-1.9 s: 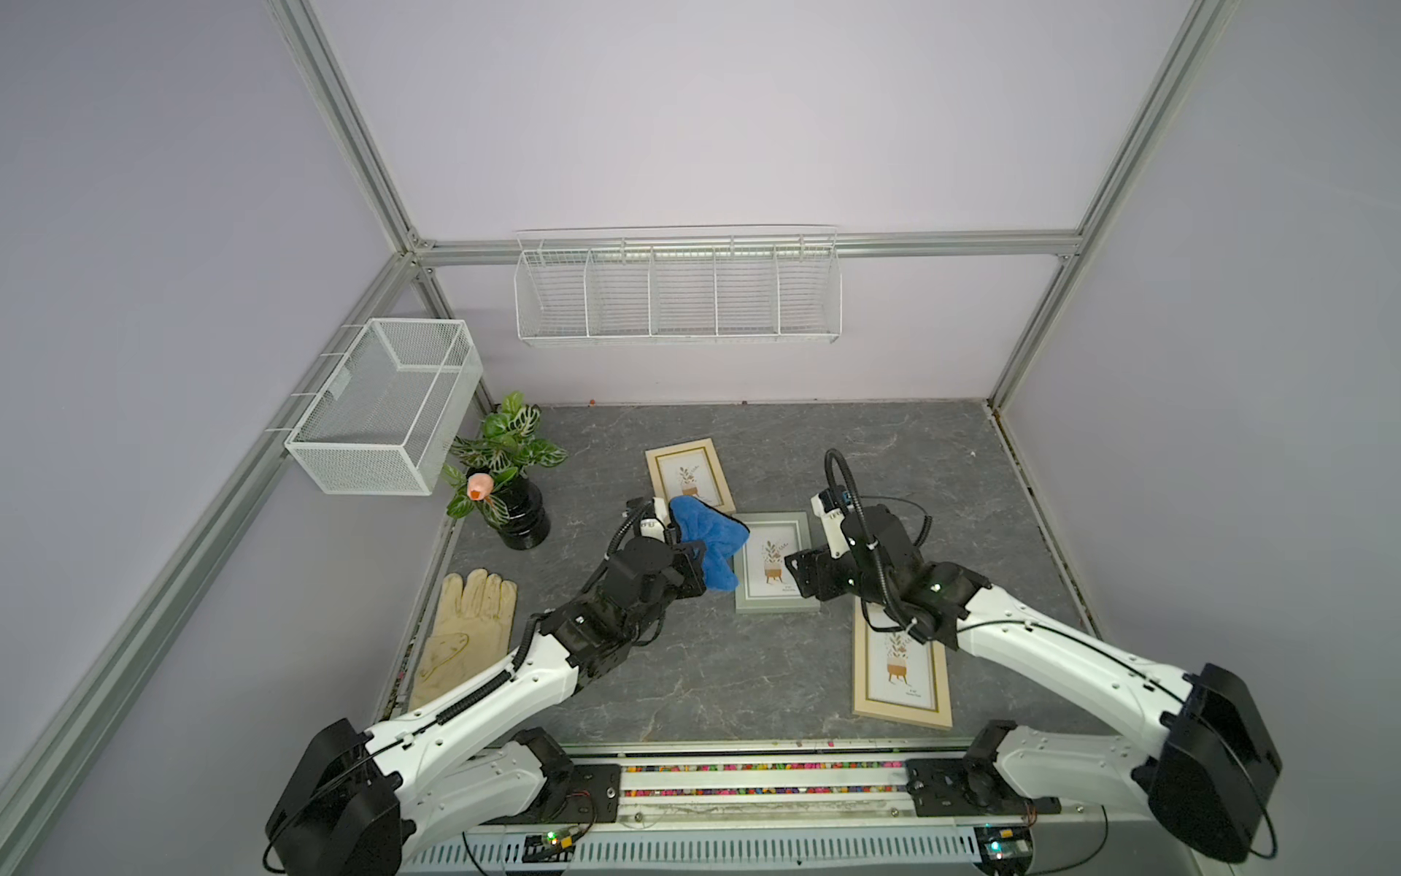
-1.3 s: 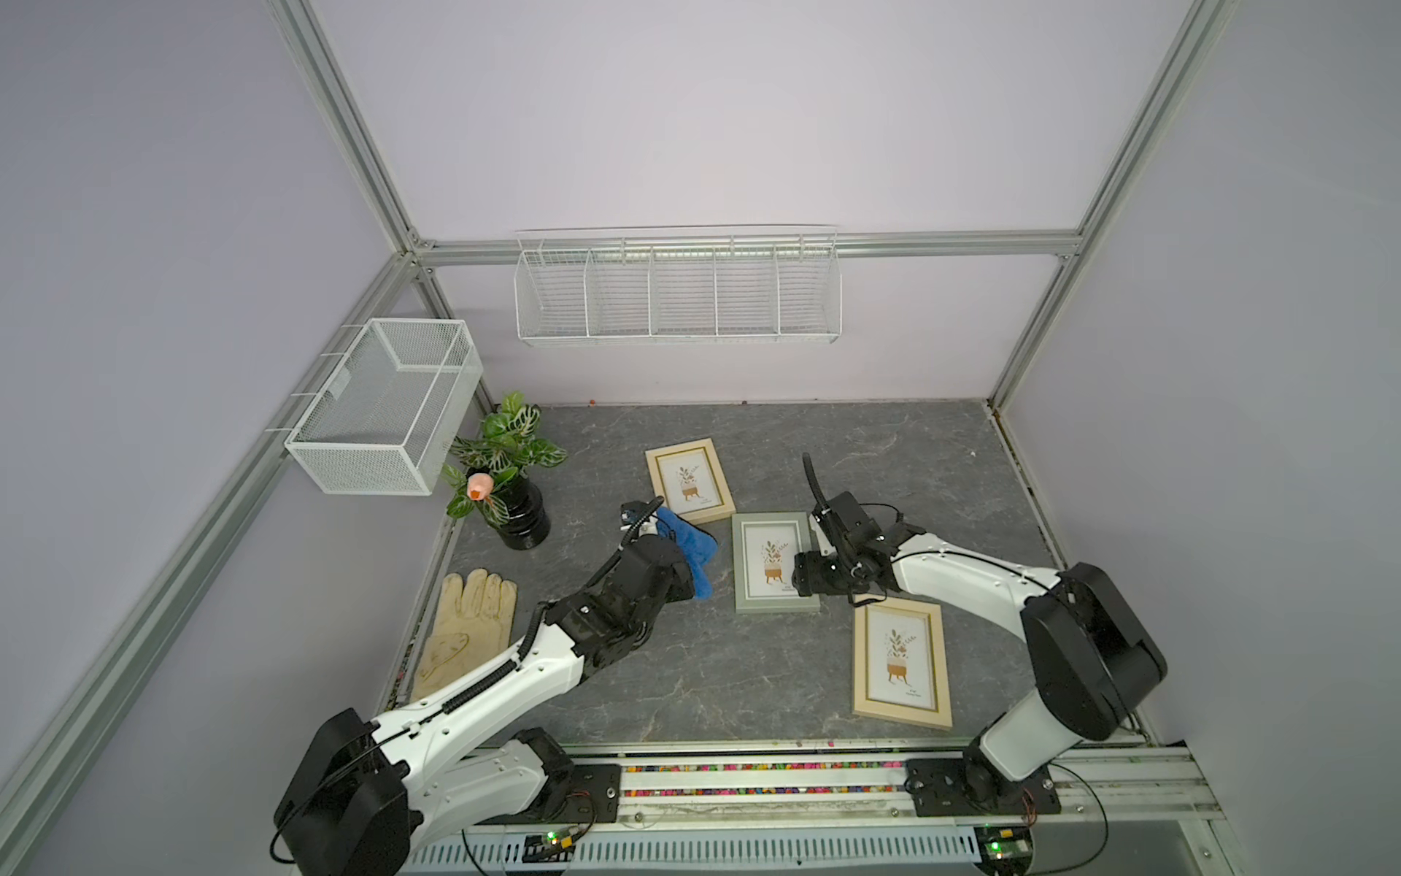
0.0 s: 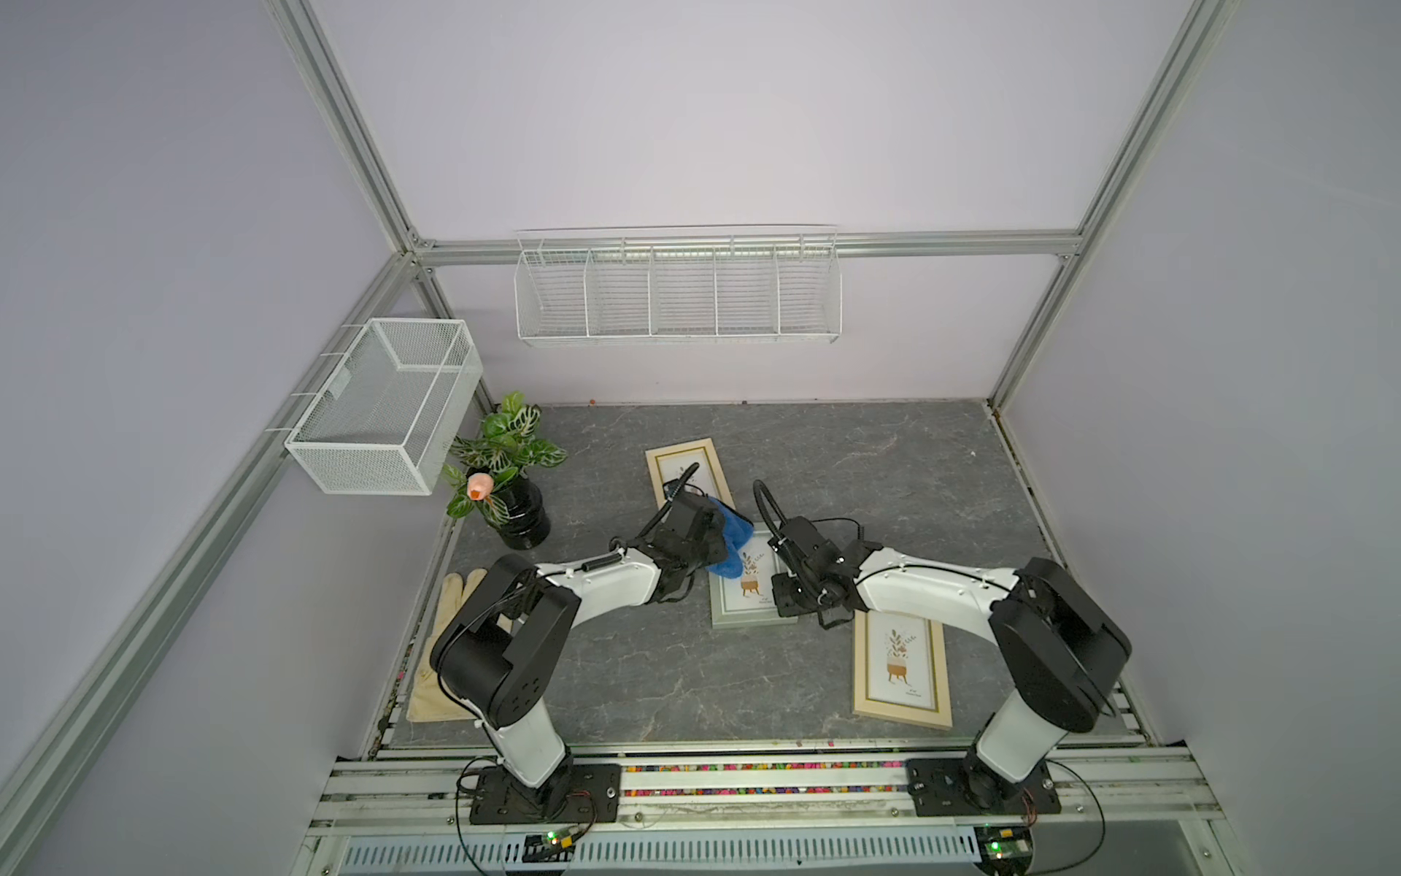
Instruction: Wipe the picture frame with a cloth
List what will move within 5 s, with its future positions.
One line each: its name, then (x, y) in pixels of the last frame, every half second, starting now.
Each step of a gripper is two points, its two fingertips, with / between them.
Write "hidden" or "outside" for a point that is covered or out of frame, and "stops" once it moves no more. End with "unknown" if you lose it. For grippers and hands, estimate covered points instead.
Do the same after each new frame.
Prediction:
robot's left gripper: (709, 539)/(713, 538) (740, 537)/(744, 536) (717, 542)/(721, 541) (723, 544)/(727, 543) (723, 544)/(727, 542) (728, 534)/(732, 532) (717, 536)/(722, 535) (710, 539)/(714, 538) (707, 538)/(712, 537) (728, 536)/(732, 535) (720, 535)/(724, 534)

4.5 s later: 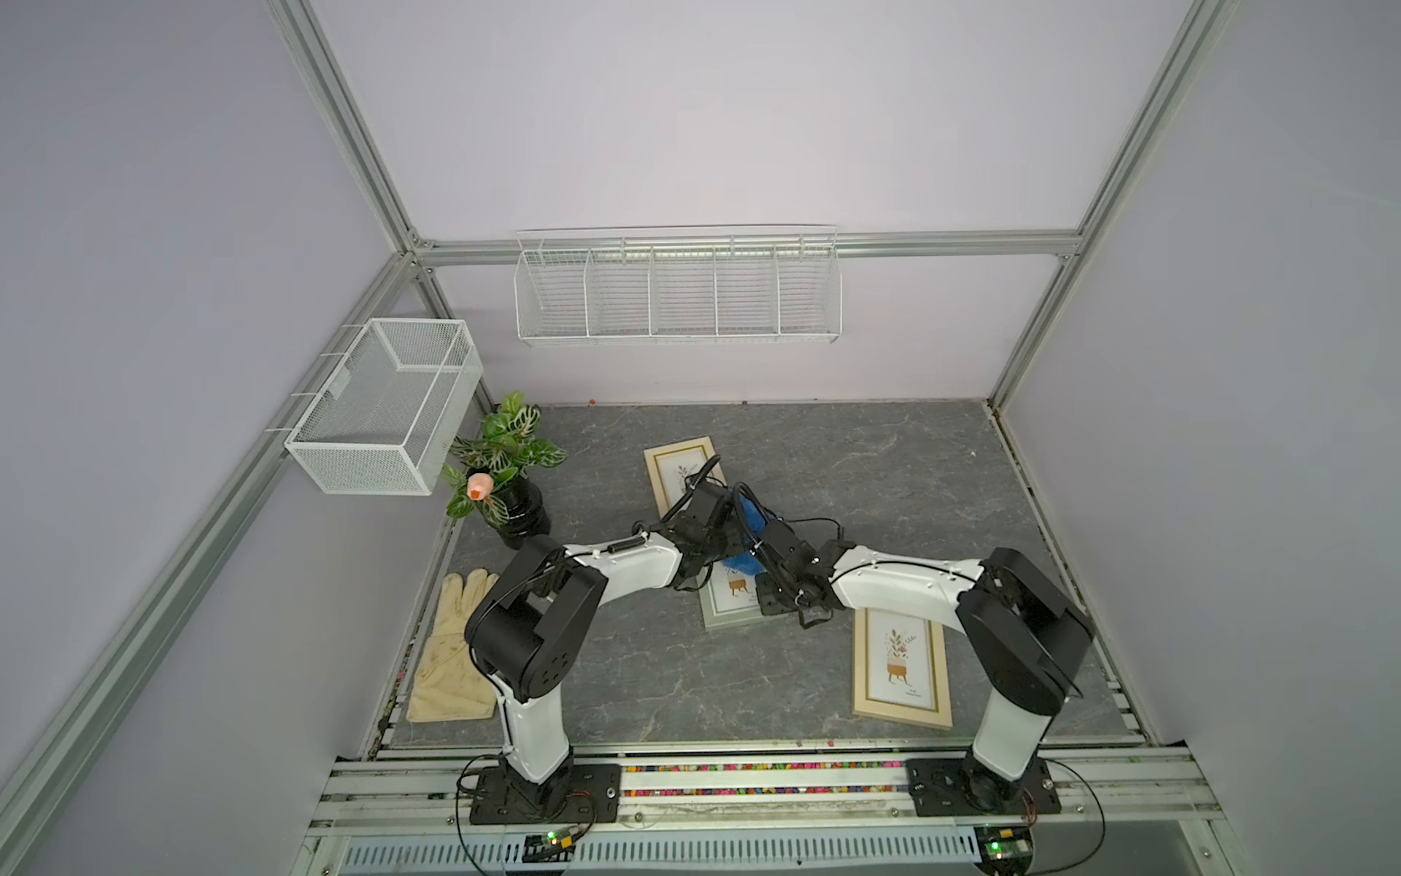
blue cloth: (744, 534) (742, 532) (722, 545) (726, 550) (730, 555) (734, 557) (737, 547) (741, 538) (729, 544) (740, 539) (744, 580)
robot's left gripper: (727, 536)/(732, 535) (720, 535)/(725, 534) (703, 547)/(708, 546) (703, 549)/(707, 548) (722, 543)/(727, 542) (715, 561)/(720, 560) (725, 544)/(730, 543) (722, 533)/(727, 532) (712, 556)/(716, 554) (717, 539)/(721, 538) (726, 584)/(731, 582)

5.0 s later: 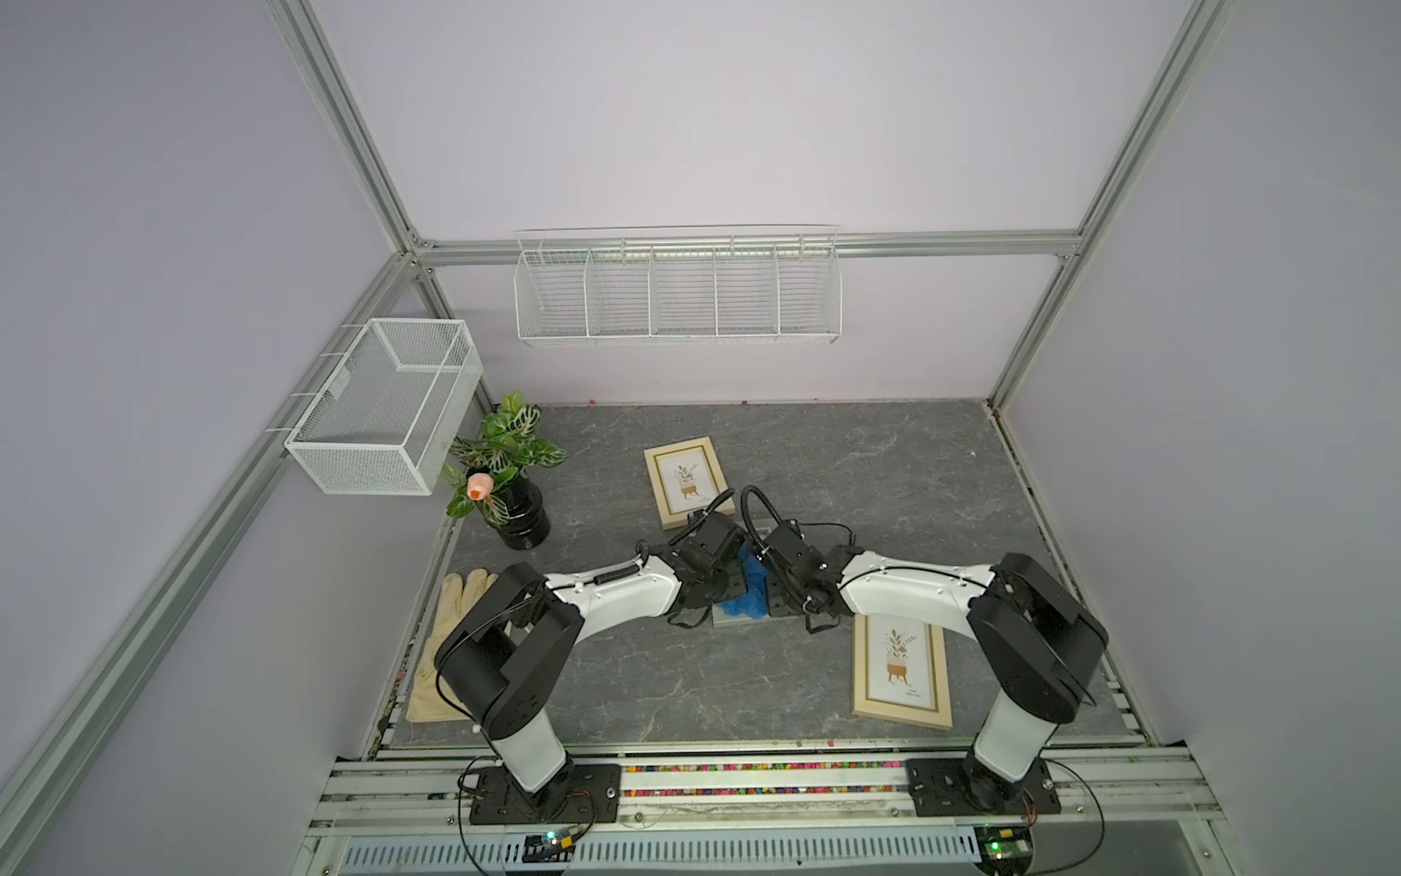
blue cloth: (744, 583) (749, 578) (749, 585) (741, 583) (740, 572) (730, 540) (736, 555) (743, 561) (754, 547) (754, 540) (753, 535)
robot's left gripper: (727, 582)/(732, 581) (738, 580)/(742, 578) (745, 589)/(749, 587) (725, 591)/(730, 589) (712, 576)/(717, 575) (711, 543)/(715, 542) (712, 557)/(716, 556) (726, 593)/(731, 591) (729, 554)/(733, 552) (737, 535)/(742, 534) (756, 534)/(760, 533)

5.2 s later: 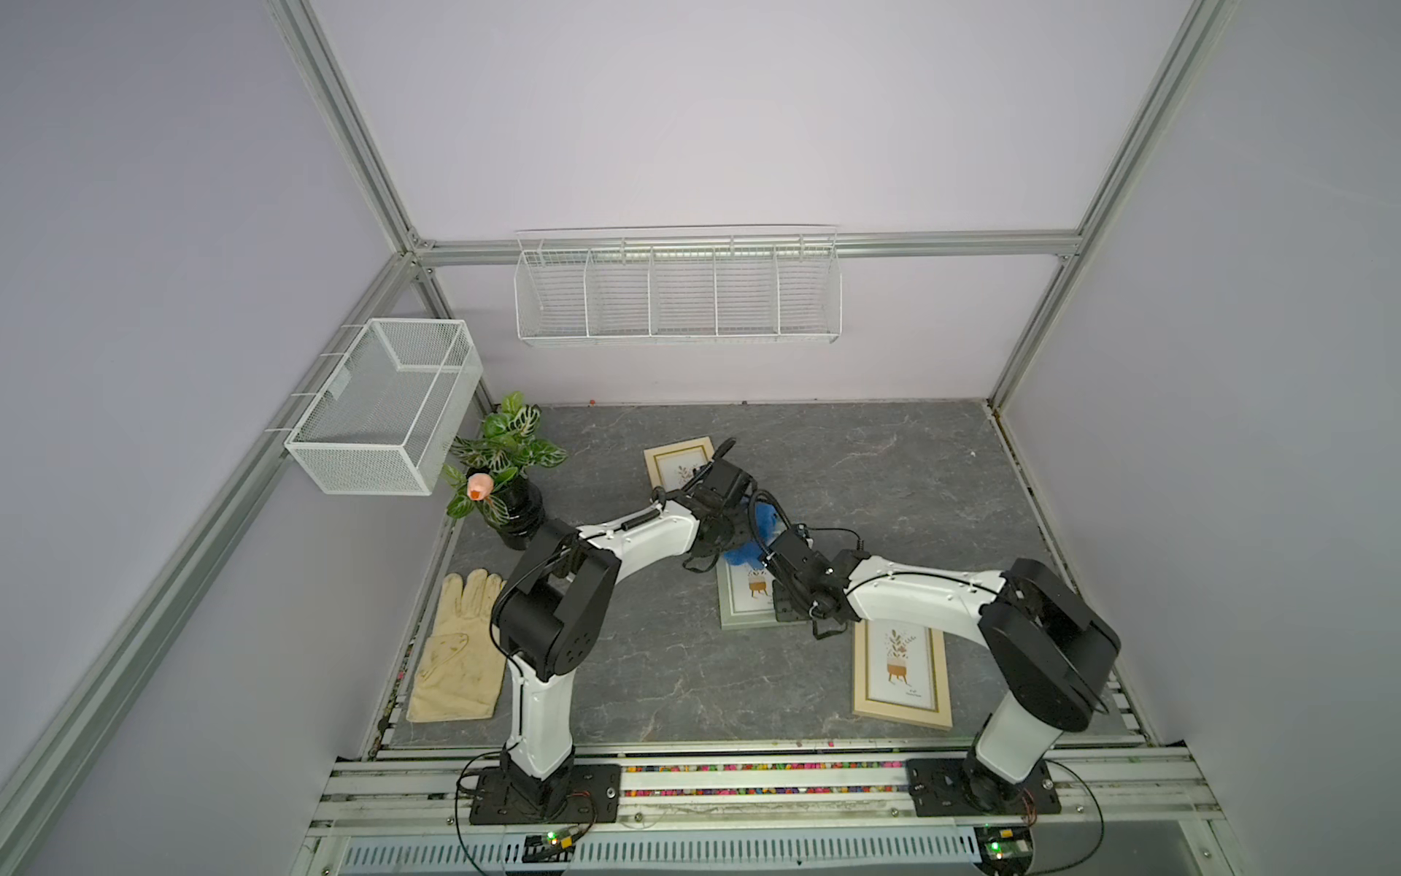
blue cloth: (753, 532) (747, 544) (744, 558) (756, 587) (754, 593) (746, 590) (759, 561) (771, 531) (735, 555) (748, 591) (757, 591)
robot's left gripper: (729, 536)/(733, 534) (716, 588)/(721, 586) (721, 559)/(725, 558) (747, 598)/(751, 596) (723, 600)/(728, 598) (720, 599)/(724, 597) (721, 542)/(725, 540) (757, 539)/(762, 538) (713, 565)/(717, 563) (721, 593)/(725, 591) (749, 596)/(753, 594)

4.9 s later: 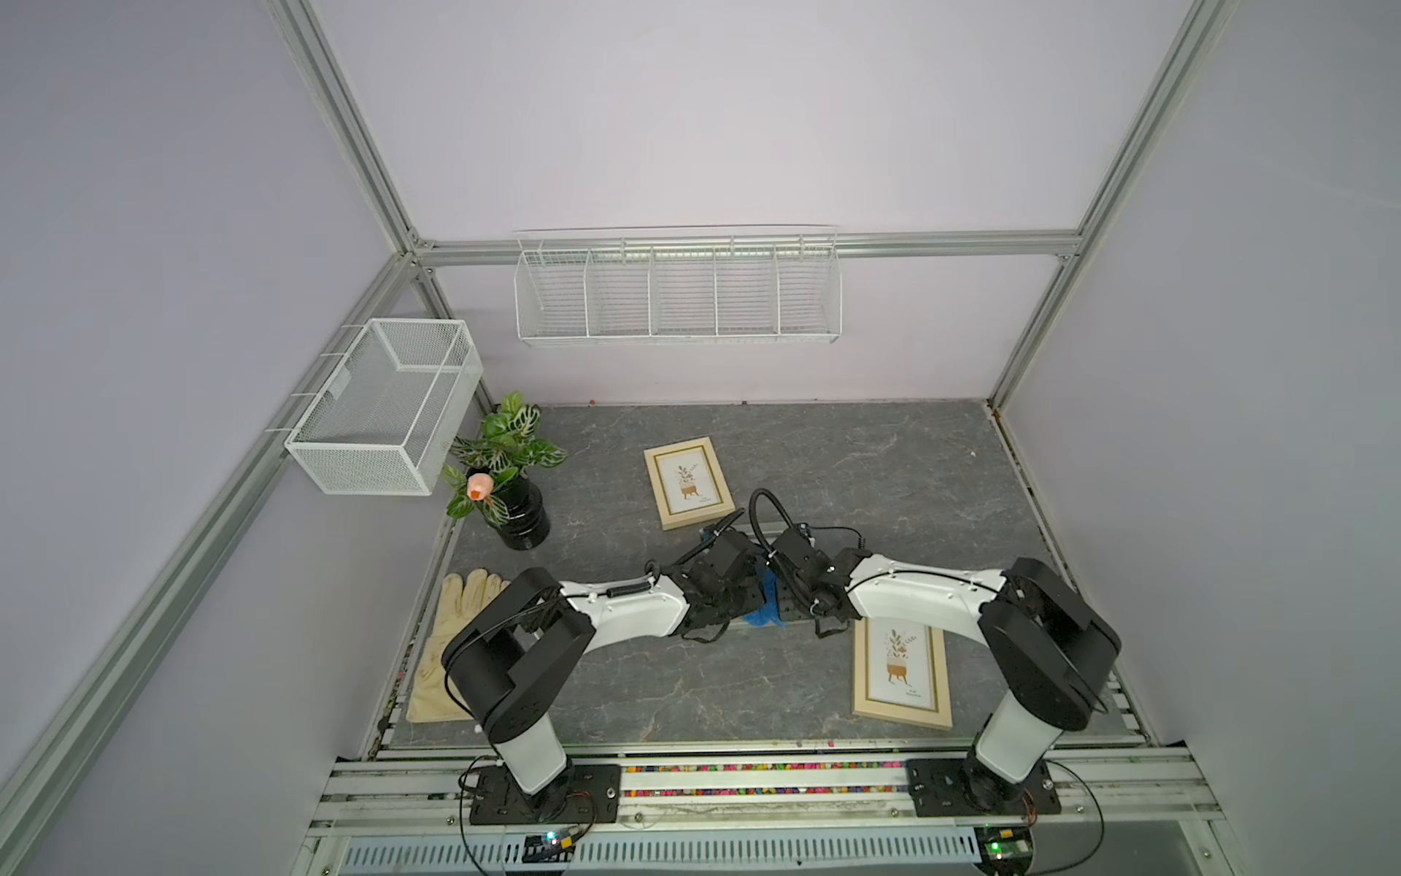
blue cloth: (760, 591) (746, 591) (733, 572) (756, 539) (764, 531) (756, 554) (744, 584) (738, 589) (728, 583) (717, 578) (708, 572)
grey-green picture frame: (757, 578) (757, 578) (757, 578) (757, 578) (757, 578) (757, 578) (757, 578) (763, 571) (780, 551) (797, 531) (793, 499)
robot's left gripper: (753, 596)/(757, 594) (729, 600)/(733, 599) (707, 578)/(711, 576) (738, 530)/(742, 528) (716, 529)/(720, 527) (731, 565)/(735, 563) (737, 593)/(741, 591) (724, 604)/(729, 602) (716, 607)/(721, 606) (697, 590)/(701, 588) (690, 582)/(695, 581)
robot's right gripper: (790, 598)/(803, 597) (788, 597)/(800, 596) (787, 597)/(799, 596) (788, 597)/(800, 596) (788, 596)/(800, 595) (788, 597)/(800, 596) (788, 597)/(800, 596) (787, 597)/(799, 596) (789, 597)/(801, 596) (821, 566)/(834, 566) (809, 511)/(835, 513)

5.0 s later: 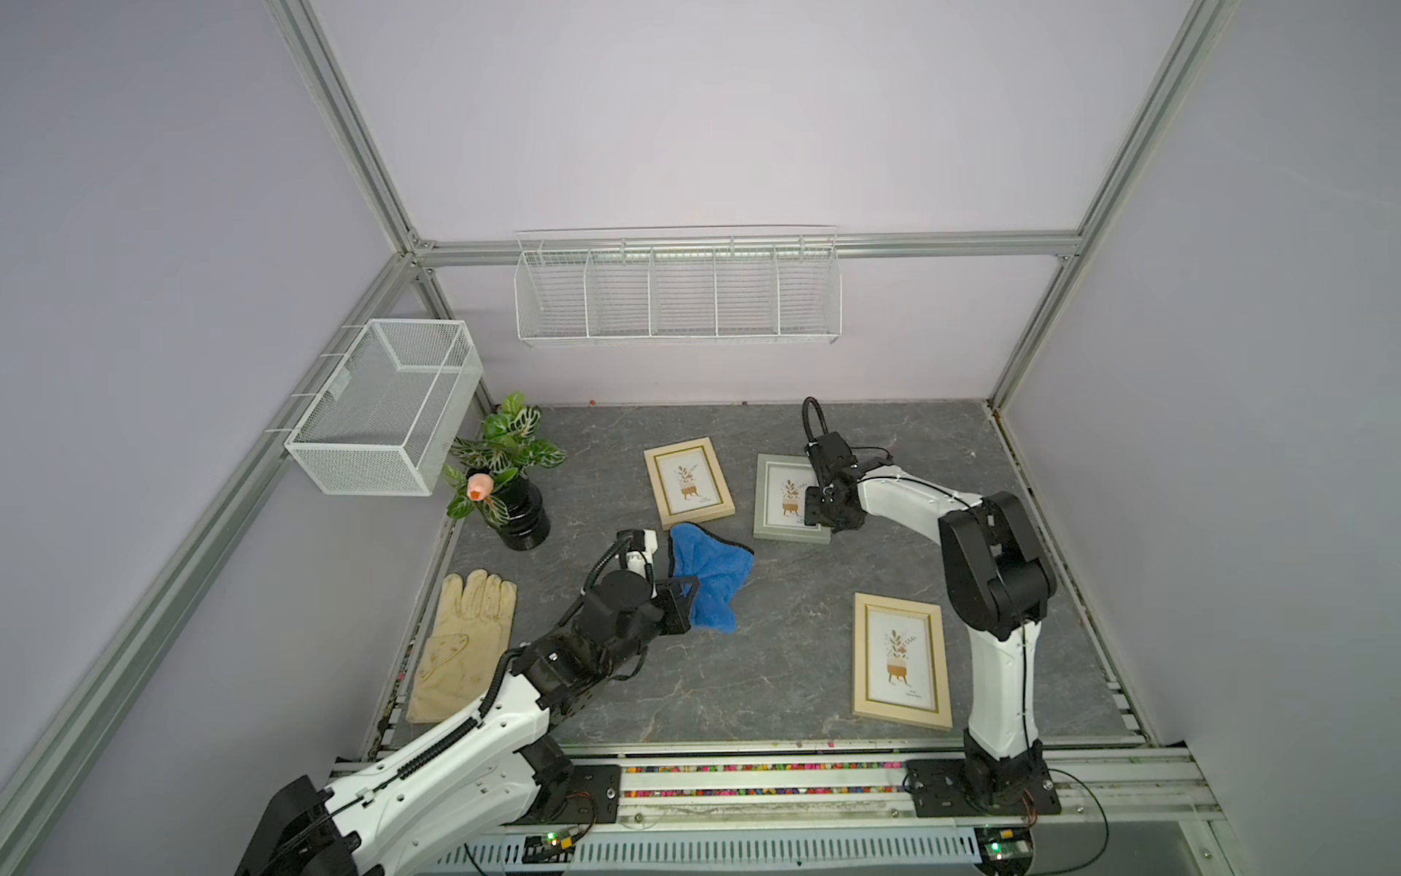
blue cloth: (707, 572) (711, 552) (760, 554) (807, 552) (854, 549) (894, 551) (923, 558) (953, 566) (912, 580) (843, 597) (810, 607)
light wooden picture frame: (900, 659) (900, 659) (900, 659) (900, 659) (900, 659) (897, 659) (891, 657) (886, 655) (820, 629) (771, 608) (762, 607)
robot's left gripper: (690, 580)/(695, 579) (696, 562)/(700, 562) (740, 563)/(744, 564) (770, 566)/(774, 568) (763, 557)/(789, 563) (820, 600)/(857, 618) (844, 627)/(880, 651) (845, 635)/(867, 649) (764, 610)/(779, 614) (724, 598)/(740, 598) (723, 607)/(737, 607)
robot's right gripper: (809, 511)/(837, 514) (792, 528)/(840, 529) (774, 569)/(809, 571) (767, 559)/(787, 562) (816, 547)/(821, 548) (939, 546)/(944, 549) (982, 555)/(987, 557) (976, 560)/(982, 562) (923, 567)/(929, 569) (838, 592)/(843, 592) (788, 602)/(793, 601)

